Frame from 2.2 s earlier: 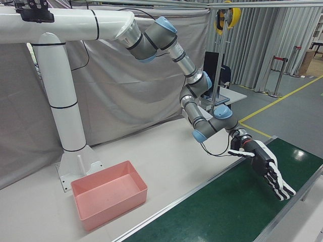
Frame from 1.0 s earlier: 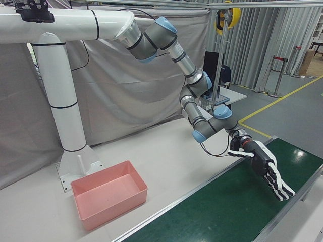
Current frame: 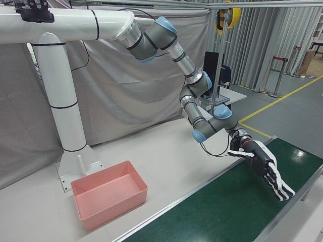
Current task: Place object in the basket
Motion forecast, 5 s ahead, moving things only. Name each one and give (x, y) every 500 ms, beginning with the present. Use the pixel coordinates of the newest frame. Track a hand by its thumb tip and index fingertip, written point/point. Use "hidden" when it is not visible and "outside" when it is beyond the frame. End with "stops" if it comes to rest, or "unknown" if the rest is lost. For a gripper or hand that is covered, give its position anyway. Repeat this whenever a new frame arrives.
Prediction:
drink bottle with yellow cap: hidden hidden hidden hidden hidden (150, 241) (154, 241) (162, 241) (169, 241) (176, 239) (182, 235)
five-fingered robot hand: (228, 152)/(295, 194) (227, 153)/(294, 195) (227, 153)/(293, 195) (226, 154)/(293, 196) (221, 158)/(286, 204) (215, 163)/(279, 212) (208, 167)/(273, 220) (200, 171)/(267, 228) (192, 176)/(261, 237) (186, 181)/(257, 241) (182, 188)/(248, 241)

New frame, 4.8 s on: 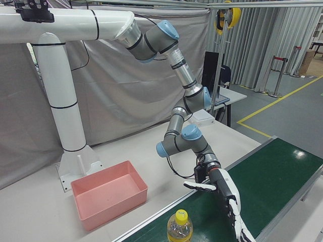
drink bottle with yellow cap: (179, 237) (185, 232) (191, 228) (194, 224) (189, 216) (184, 209) (171, 200) (141, 186) (122, 180) (116, 180) (120, 180)
five-fingered robot hand: (184, 184)/(255, 241) (180, 193)/(241, 241) (176, 196)/(229, 241) (171, 197)/(216, 240) (168, 197)/(200, 228) (166, 197)/(184, 217) (155, 192)/(163, 205) (128, 175)/(132, 193) (110, 166)/(113, 187) (104, 161)/(106, 185) (111, 148)/(106, 180)

